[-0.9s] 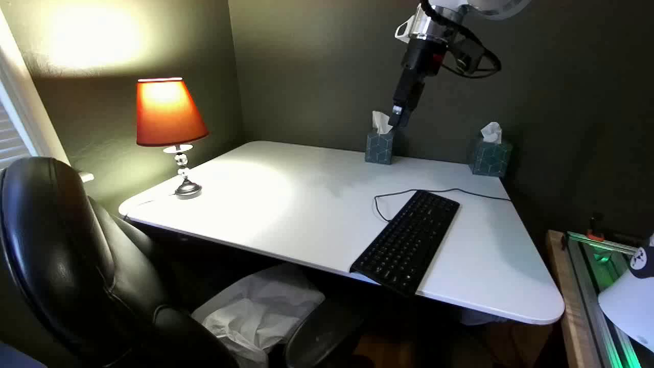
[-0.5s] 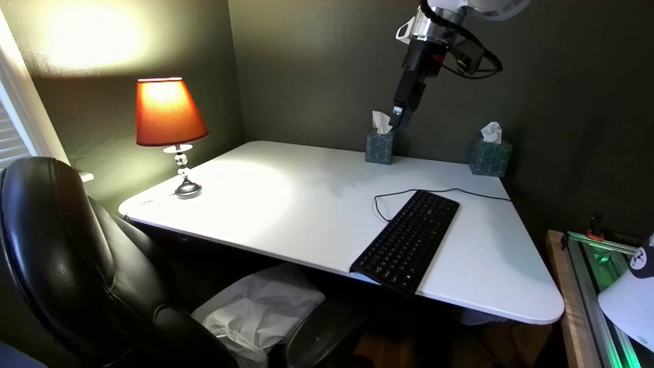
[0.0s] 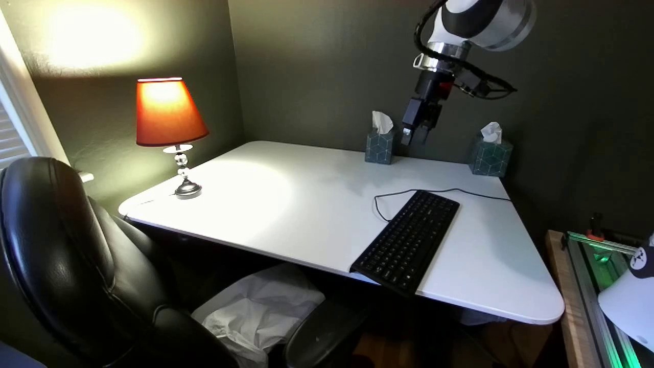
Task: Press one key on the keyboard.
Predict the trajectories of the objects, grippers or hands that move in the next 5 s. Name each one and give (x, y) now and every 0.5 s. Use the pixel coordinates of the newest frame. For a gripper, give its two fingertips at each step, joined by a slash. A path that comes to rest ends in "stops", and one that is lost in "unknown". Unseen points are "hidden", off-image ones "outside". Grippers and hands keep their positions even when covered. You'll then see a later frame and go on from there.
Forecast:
gripper: (419, 144)/(406, 146) (427, 166)/(410, 170) (427, 186)/(416, 189) (422, 191)/(421, 191) (422, 194)/(422, 194) (423, 196)/(423, 196) (422, 198)/(422, 198) (420, 198)/(420, 198) stops

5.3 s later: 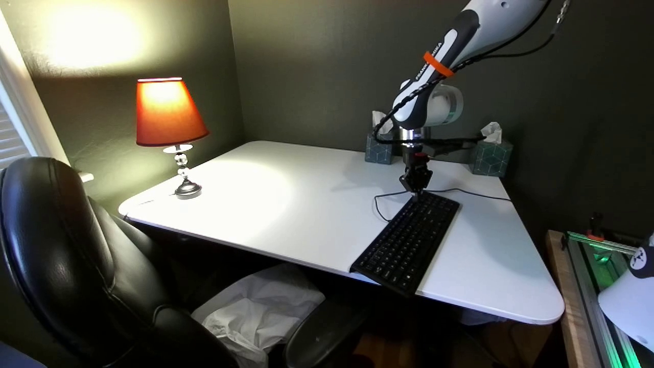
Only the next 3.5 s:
gripper: (417, 203)/(417, 203) (417, 203)/(417, 203) (417, 203)/(416, 203) (416, 203)/(416, 203) (414, 201)/(414, 202) (416, 195)/(408, 198) (417, 181)/(404, 189) (424, 165)/(412, 175)

